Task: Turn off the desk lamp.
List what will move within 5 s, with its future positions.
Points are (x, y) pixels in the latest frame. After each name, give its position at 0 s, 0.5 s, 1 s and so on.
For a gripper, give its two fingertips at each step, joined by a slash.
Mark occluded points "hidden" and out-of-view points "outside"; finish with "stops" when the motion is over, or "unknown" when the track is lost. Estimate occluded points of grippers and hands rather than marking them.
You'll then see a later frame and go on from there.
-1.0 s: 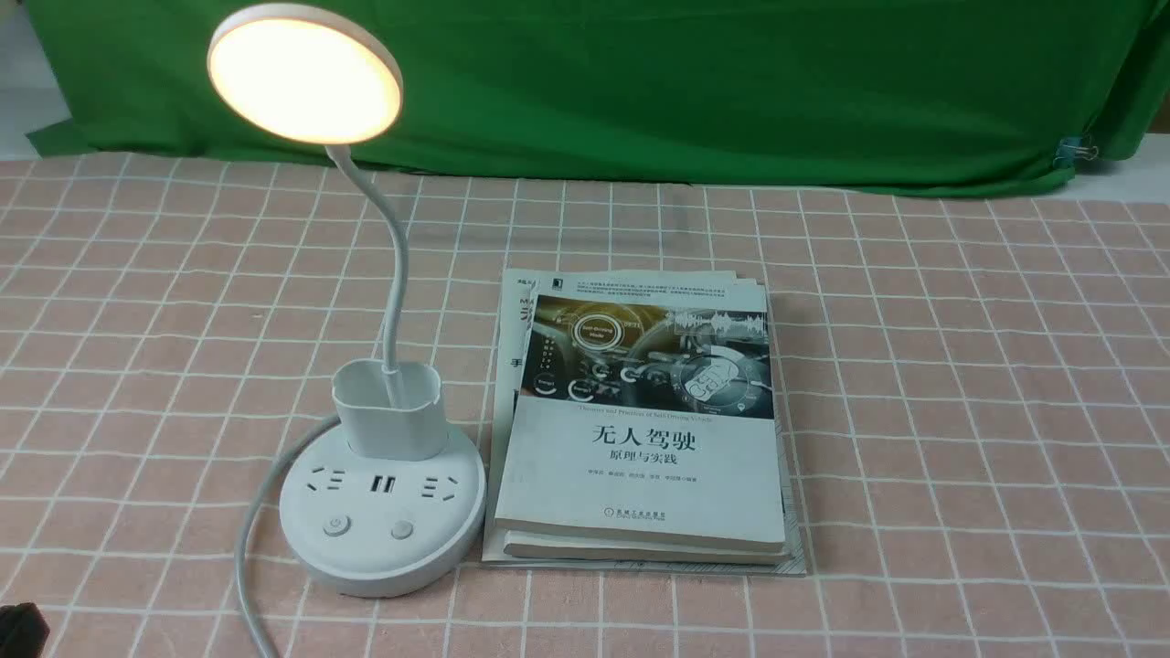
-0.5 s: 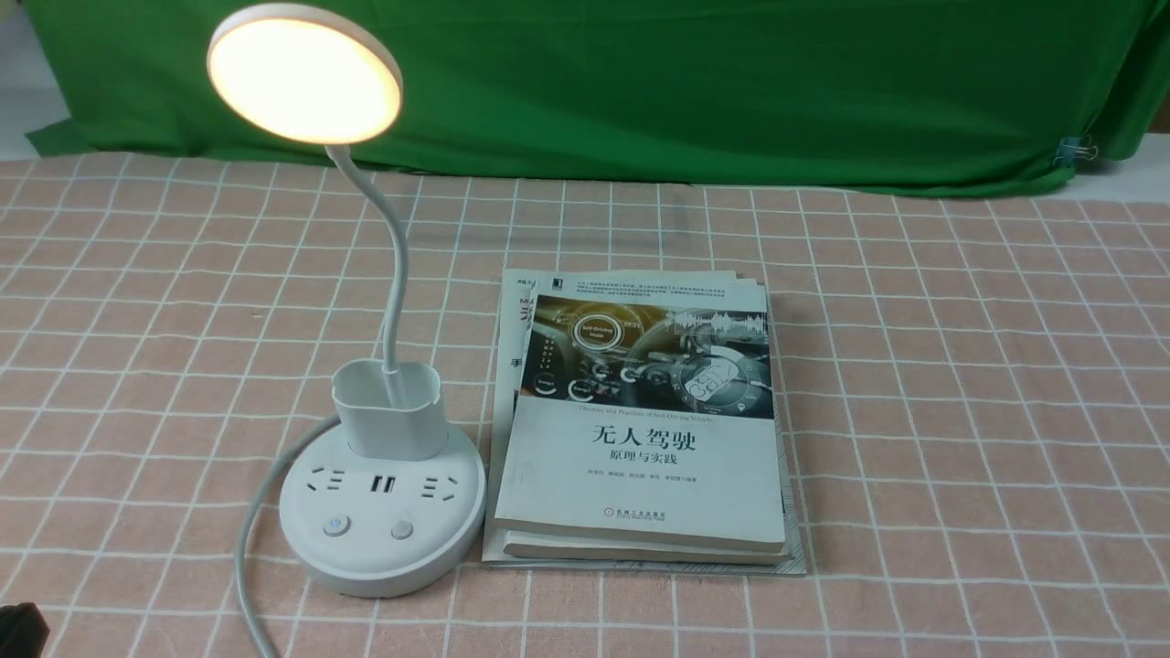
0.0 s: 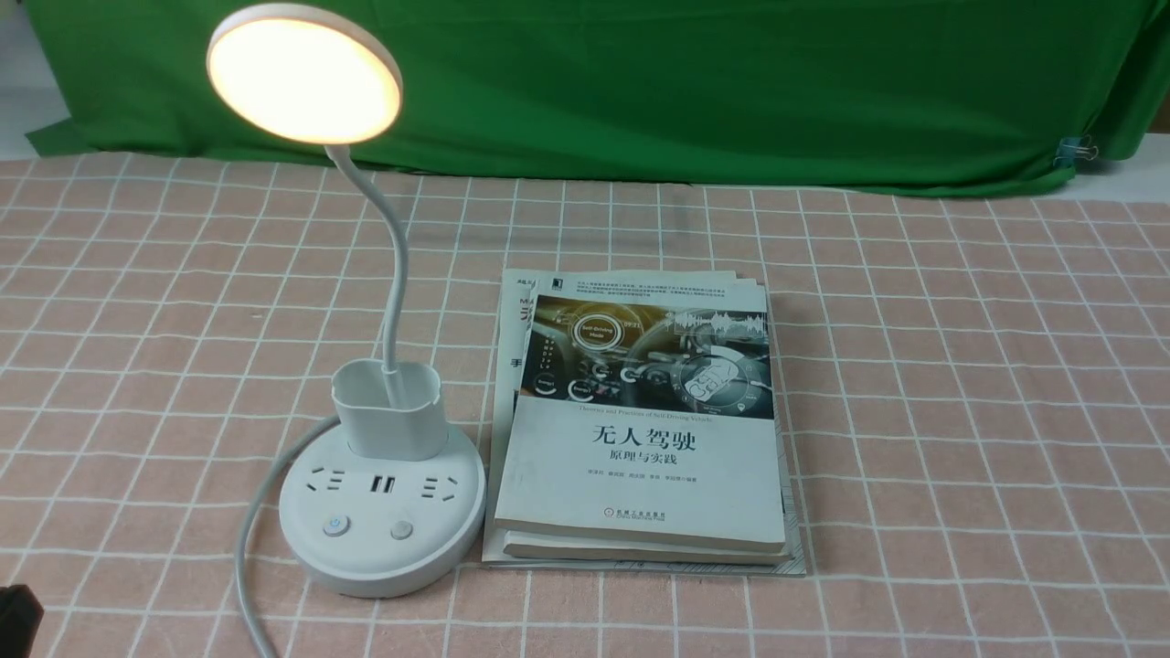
robot's left gripper: (5, 579)/(6, 579) outside (169, 522)/(170, 522) (395, 506)/(396, 506) (417, 501)/(418, 501) (414, 476)/(414, 476) (420, 495)/(421, 495) (415, 468)/(416, 468) (416, 490)/(417, 490) (322, 472)/(323, 472) (215, 540)/(216, 540)

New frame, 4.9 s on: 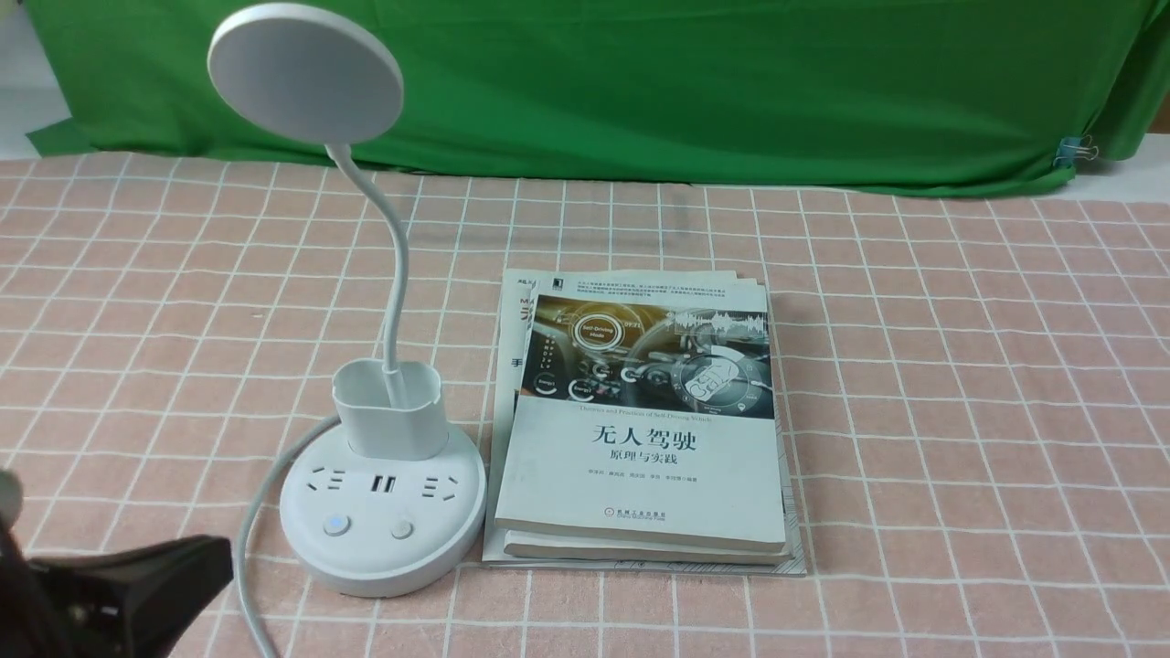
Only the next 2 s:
robot's left gripper: (221, 522)/(222, 522) (196, 532)/(197, 532) (28, 582)/(30, 582) (43, 600)/(44, 600) (43, 600)/(44, 600)

